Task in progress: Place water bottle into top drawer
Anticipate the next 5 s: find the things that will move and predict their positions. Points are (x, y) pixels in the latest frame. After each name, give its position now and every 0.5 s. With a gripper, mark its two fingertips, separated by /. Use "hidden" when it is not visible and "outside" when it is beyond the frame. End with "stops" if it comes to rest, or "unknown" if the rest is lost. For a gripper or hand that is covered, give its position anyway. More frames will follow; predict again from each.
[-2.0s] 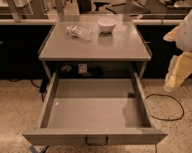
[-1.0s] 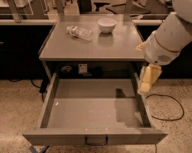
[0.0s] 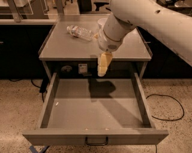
yellow-fingered robot gripper: (101, 75)/(94, 36) (101, 75)/(93, 36) (101, 70)/(92, 34) (101, 64)/(89, 30) (100, 58)/(85, 28) (96, 49)/(82, 21) (89, 41)/(80, 15) (89, 40)/(79, 14) (89, 41)/(80, 15) (91, 42)/(80, 15) (90, 44)/(78, 15)

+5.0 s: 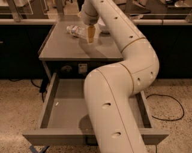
yellow-fingered robot gripper: (90, 44)/(78, 15) (89, 46)/(76, 18) (87, 48)/(73, 20) (86, 48)/(72, 21) (86, 47)/(71, 20) (86, 46)/(70, 19) (86, 45)/(67, 17) (84, 49)/(66, 24) (84, 49)/(67, 24) (84, 50)/(68, 25) (86, 50)/(69, 26)

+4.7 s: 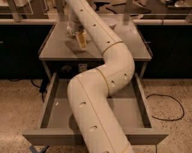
yellow-fingered robot gripper: (84, 50)/(68, 25) (86, 50)/(69, 26) (86, 49)/(69, 25) (85, 47)/(68, 22) (87, 48)/(70, 24) (86, 44)/(68, 18) (87, 44)/(70, 18) (89, 47)/(72, 22) (90, 51)/(72, 26) (89, 46)/(71, 22) (90, 46)/(70, 24)

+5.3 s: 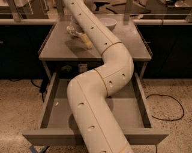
clear plastic water bottle: (80, 33) (82, 33) (83, 32) (84, 31) (84, 31) (84, 31) (84, 31) (84, 31) (85, 31) (86, 31) (87, 31)
yellow-fingered robot gripper: (90, 48)/(69, 28) (89, 47)/(70, 29) (84, 43)/(73, 31) (80, 40)/(75, 32) (82, 41)/(73, 30) (86, 44)/(71, 28) (89, 48)/(70, 25) (91, 45)/(71, 22) (92, 43)/(73, 22) (94, 40)/(76, 23) (96, 36)/(80, 25)

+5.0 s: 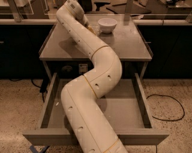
clear plastic water bottle: (87, 31) (87, 30) (87, 30) (87, 30) (87, 29) (95, 24) (105, 18) (99, 21) (83, 25) (79, 27) hidden
white bowl: (107, 25) (108, 25) (109, 25) (109, 25) (109, 25) (116, 25) (121, 25) (121, 25) (121, 25) (121, 25) hidden
yellow-fingered robot gripper: (96, 36)/(80, 25) (94, 34)/(81, 25) (92, 32)/(83, 25) (91, 31)/(84, 25) (91, 31)/(84, 25) (99, 25)/(92, 20) (109, 19)/(102, 13) (103, 22)/(96, 16) (87, 27)/(80, 20) (83, 30)/(75, 21) outside

